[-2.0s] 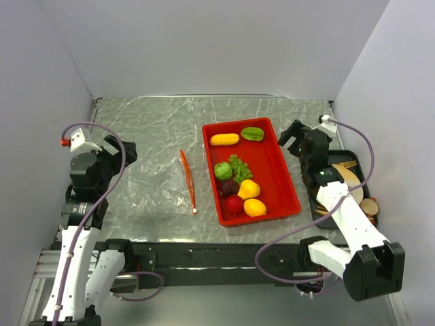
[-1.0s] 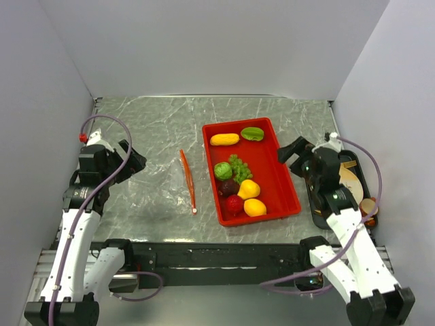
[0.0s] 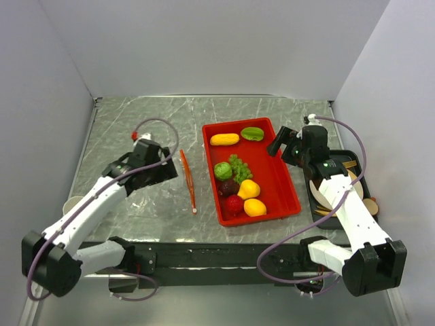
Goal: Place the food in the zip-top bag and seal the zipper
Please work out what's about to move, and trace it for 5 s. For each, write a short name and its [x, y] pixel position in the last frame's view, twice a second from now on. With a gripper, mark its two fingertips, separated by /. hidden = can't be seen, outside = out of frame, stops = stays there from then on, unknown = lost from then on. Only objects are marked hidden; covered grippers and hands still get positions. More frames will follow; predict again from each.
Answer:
clear zip-top bag with orange zipper: [157, 188] [157, 188] [157, 188] [157, 188] [160, 186] [165, 177] [164, 177] [165, 175] [165, 175] [166, 176] [166, 179]
robot's left gripper: [152, 180]/[174, 173] [171, 181]/[185, 176] [181, 181]/[190, 178] [184, 182]/[188, 181] [184, 178]/[184, 178] [181, 167]/[181, 167] [180, 169]/[180, 169] [180, 167]/[180, 167] [181, 169]/[181, 169] [175, 169]/[175, 169] [157, 168]/[157, 168]
robot's right gripper: [268, 148]/[287, 156] [266, 150]/[286, 158] [265, 151]/[284, 158] [264, 152]/[283, 160] [258, 153]/[276, 160] [223, 159]/[238, 161] [195, 170]/[209, 169] [189, 169]/[200, 168] [187, 169]/[195, 168] [189, 172]/[189, 172] [187, 173]/[187, 173]

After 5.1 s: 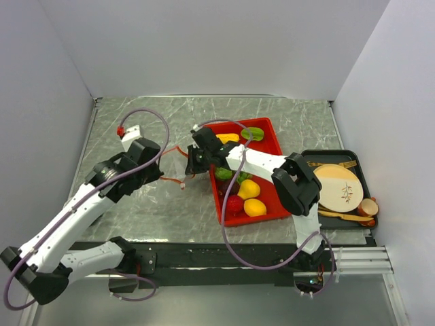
bunch of green grapes: [240, 169] [240, 169] [240, 169] [240, 169] [240, 169] [241, 168] [244, 162] [248, 152] [225, 163] [208, 172] [198, 177]
robot's left gripper: [156, 170]/[156, 170] [159, 171]/[159, 171] [164, 172]/[164, 172] [178, 171]/[178, 171] [182, 171]/[182, 171] stops
robot's right gripper: [186, 173]/[187, 173] [188, 167]/[202, 167] [218, 159]/[238, 161] [240, 167]/[258, 170] [238, 171]/[254, 173] [238, 171]/[249, 172] [245, 165]/[246, 165] [250, 146]/[251, 146] [226, 156]/[228, 156] [202, 169]/[203, 169] [194, 173]/[195, 173]

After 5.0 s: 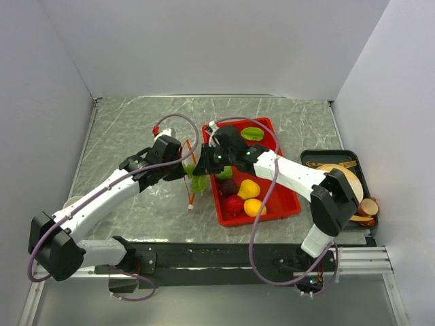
bunch of green grapes: [198, 177] [192, 170] [194, 170] [192, 170] [194, 169] [194, 168] [187, 179] [181, 187] [178, 185] stops
robot's left gripper: [184, 173]/[184, 173] [186, 173]/[186, 173] [183, 166]/[183, 166] [183, 168]/[183, 168] [183, 171]/[183, 171] [183, 174]/[183, 174] [182, 172]/[182, 172] [178, 173]/[178, 173] [172, 168]/[172, 168] [174, 169]/[174, 169] [176, 170]/[176, 170]
robot's right gripper: [194, 174]/[195, 173] [186, 163]/[187, 163] [191, 167]/[193, 167] [187, 165]/[189, 165] [192, 164]/[194, 164] [190, 160]/[192, 160] [183, 168]/[184, 168] [177, 169]/[191, 169] [198, 160]/[212, 161] [218, 169]/[233, 171] [220, 172]/[237, 173]

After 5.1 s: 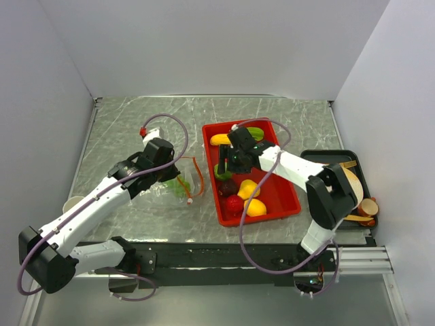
round bumpy green fruit: [223, 171] [224, 168] [226, 164] [226, 163] [226, 163] [227, 163] [229, 160] [211, 172] [193, 183] [186, 187] [186, 192]
robot's right gripper: [219, 172]/[236, 173] [221, 167]/[236, 168] [220, 168]/[235, 169] [218, 167]/[235, 168] [214, 159]/[231, 160] [217, 164]/[233, 165] [220, 163]/[236, 164] [198, 178]/[212, 177] [185, 188]/[199, 187] [172, 187]/[187, 188] [174, 187]/[190, 187]

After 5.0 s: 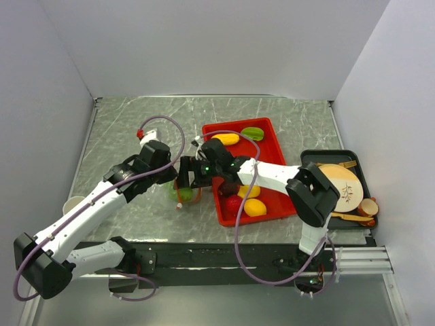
clear zip-top bag with orange zipper: [168, 183] [170, 183] [169, 183] [165, 184] [161, 184] [157, 184] stops
bunch of green grapes: [176, 189] [177, 188] [176, 187] [171, 188] [164, 189] stops
round bumpy green fruit: [185, 192] [192, 189] [190, 188] [183, 188] [173, 188] [165, 186] [168, 186] [175, 183] stops
robot's left gripper: [175, 171]/[175, 171] [175, 172]/[175, 172] [167, 172]/[167, 172] [168, 172]/[168, 172] [170, 171]/[170, 171] [170, 173]/[170, 173] [168, 173]/[168, 173] [164, 171]/[164, 171] stops
robot's right gripper: [174, 187]/[190, 187] [184, 183]/[201, 182] [199, 180]/[206, 180] [197, 188]/[200, 187] [177, 191]/[181, 191] [170, 199]/[176, 200] [172, 192]/[183, 191] [178, 190]/[190, 191] [178, 192]/[186, 194] [175, 195]/[184, 200] [174, 197]/[182, 201]

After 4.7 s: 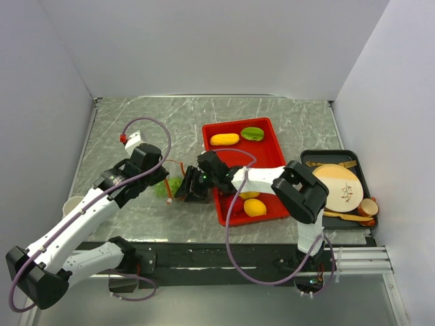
clear zip-top bag with orange zipper: [158, 182] [158, 183] [158, 183] [160, 183] [161, 183] [161, 183] [163, 182] [169, 158] [180, 155] [188, 161] [190, 164]
bunch of green grapes: [163, 187] [163, 187] [162, 187] [165, 188] [166, 188] [166, 188] [168, 185] [171, 169] [189, 174] [202, 183] [202, 184]
round bumpy green fruit: [175, 185] [175, 185] [175, 184] [178, 184] [179, 185] [178, 185] [178, 179] [169, 160] [181, 160] [192, 165] [191, 164]
robot's left gripper: [164, 170]/[164, 170] [166, 170]/[166, 170] [166, 172]/[166, 172] [166, 172]/[166, 172] [166, 171]/[167, 171] [167, 171]/[167, 170] [166, 171]/[166, 171] [159, 161]/[160, 161] [136, 142]/[137, 141] [137, 153]/[155, 142] [159, 169]/[175, 158]
robot's right gripper: [175, 196]/[184, 200] [174, 196]/[181, 200] [181, 195]/[181, 195] [186, 188]/[186, 188] [178, 192]/[190, 197] [173, 194]/[182, 200] [181, 194]/[181, 194] [185, 155]/[185, 155] [195, 140]/[195, 140] [192, 155]/[192, 155] [192, 160]/[192, 160]

